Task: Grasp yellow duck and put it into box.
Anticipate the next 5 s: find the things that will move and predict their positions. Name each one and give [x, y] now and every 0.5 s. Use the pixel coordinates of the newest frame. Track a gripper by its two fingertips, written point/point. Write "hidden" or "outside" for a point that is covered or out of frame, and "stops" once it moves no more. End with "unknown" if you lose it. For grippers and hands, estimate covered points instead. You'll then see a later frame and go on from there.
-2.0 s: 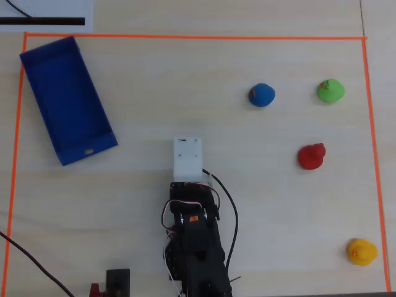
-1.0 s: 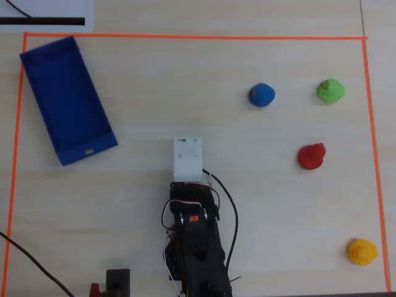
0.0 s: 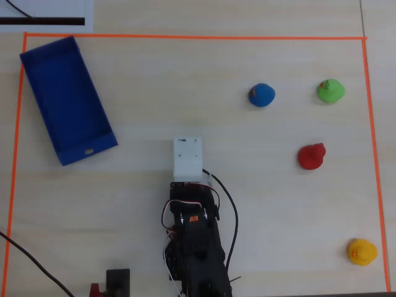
gripper: [187, 184]/[187, 184] [187, 184]/[187, 184] [184, 184]/[184, 184] [192, 133]/[192, 133] [277, 94]/[277, 94] [315, 172]/[315, 172] [323, 201]/[323, 201] [333, 218]/[333, 218] [336, 244]/[336, 243] [342, 270]/[342, 252] [352, 270]/[352, 248]

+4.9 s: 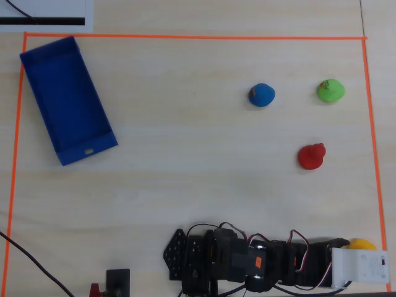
yellow duck: [363, 252] [363, 252] [363, 252] [364, 252] [366, 254] hidden hidden [317, 142] [214, 142] [116, 123] hidden
gripper: [349, 270]/[349, 249] [363, 261]/[362, 237] [367, 261]/[366, 237] [370, 263]/[368, 239] [373, 263]/[371, 239] [372, 259]/[371, 250] [380, 242]/[380, 240] [340, 159]/[339, 156] [203, 146]/[200, 145] [118, 155]/[115, 155] [75, 124]/[71, 124]

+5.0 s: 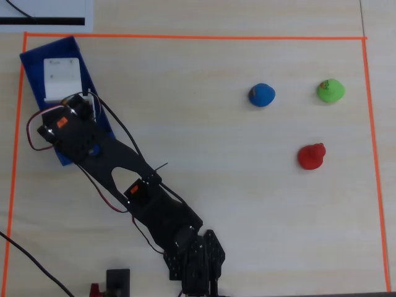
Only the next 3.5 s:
gripper: [75, 124]/[71, 124] [81, 118]/[69, 119] [157, 59]/[157, 59] [184, 165]/[184, 165] [187, 183]/[187, 183] stops

